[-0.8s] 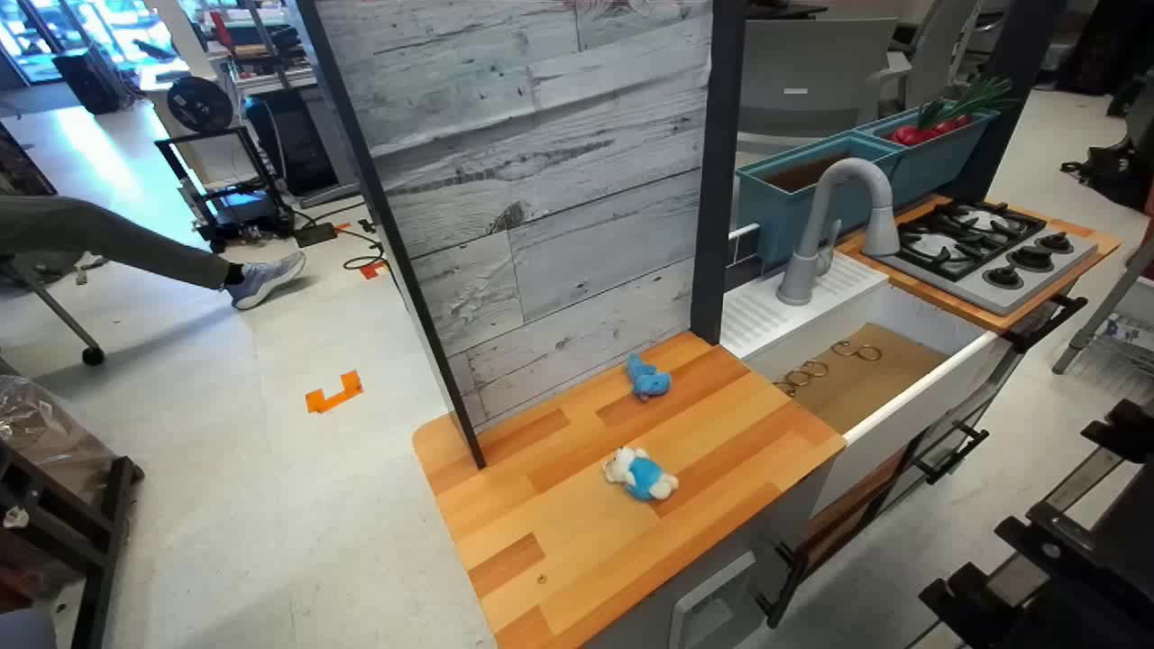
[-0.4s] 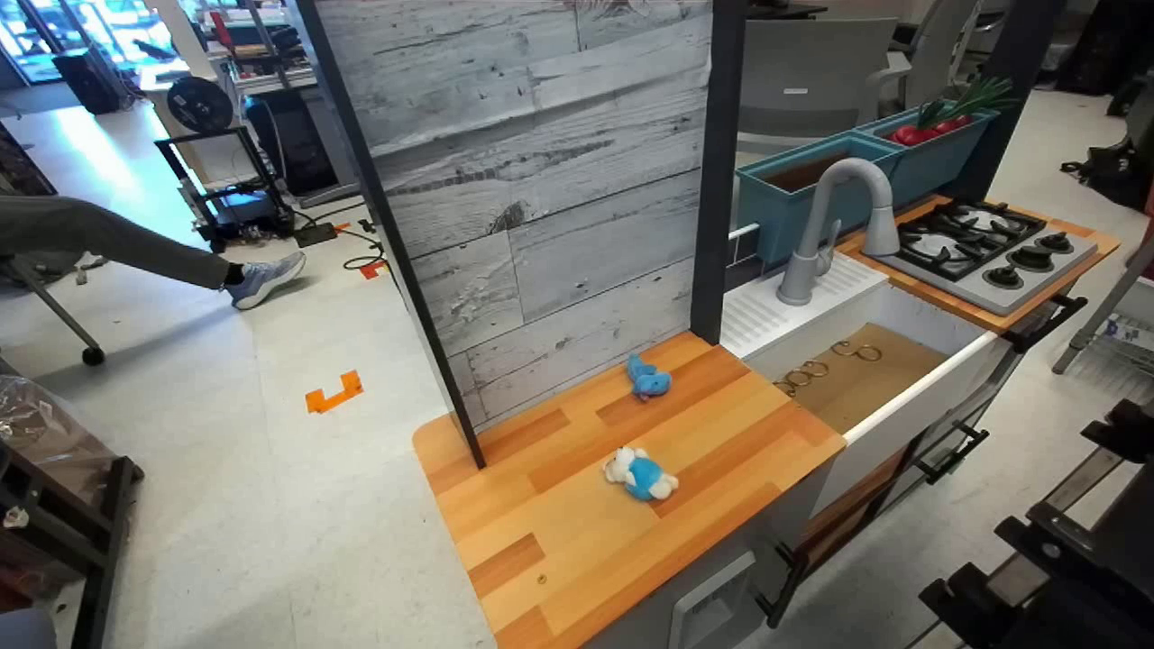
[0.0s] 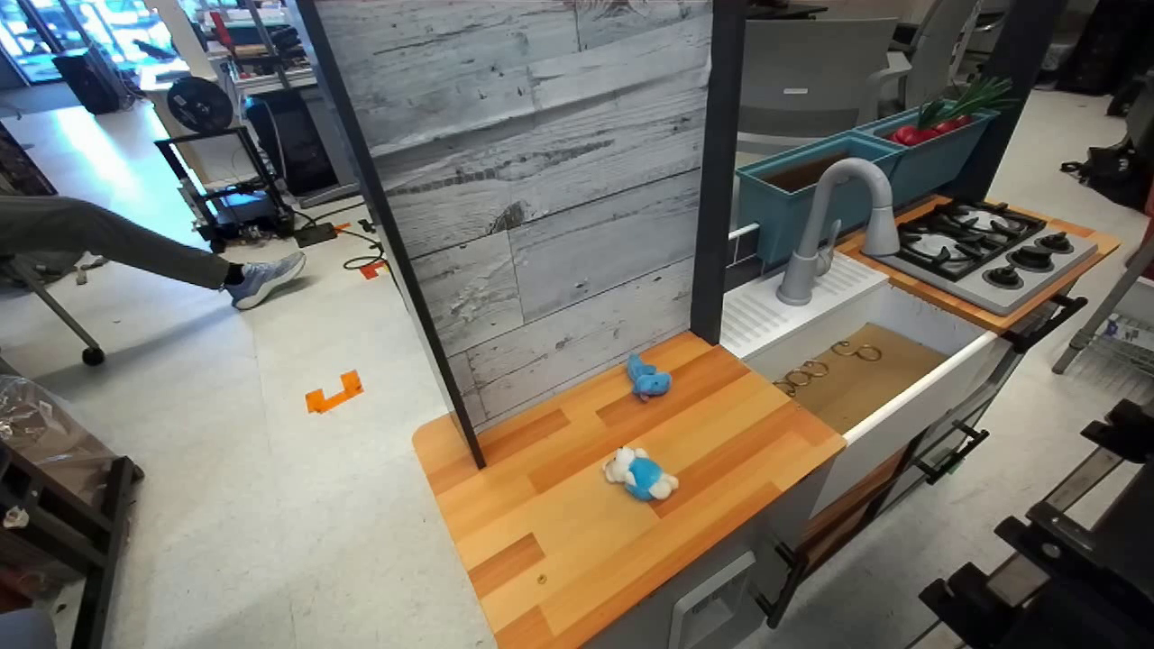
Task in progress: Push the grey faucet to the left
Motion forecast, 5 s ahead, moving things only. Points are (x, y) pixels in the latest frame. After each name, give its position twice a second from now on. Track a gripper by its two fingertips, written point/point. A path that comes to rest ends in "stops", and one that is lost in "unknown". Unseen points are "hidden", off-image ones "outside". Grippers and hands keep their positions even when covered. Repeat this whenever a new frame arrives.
gripper: outside outside outside outside (1088, 181)/(1043, 228) (980, 214)/(931, 252) (925, 223)/(876, 256) (917, 232)/(869, 266) (898, 248)/(852, 283) (892, 251)/(852, 290) (836, 281)/(807, 324)

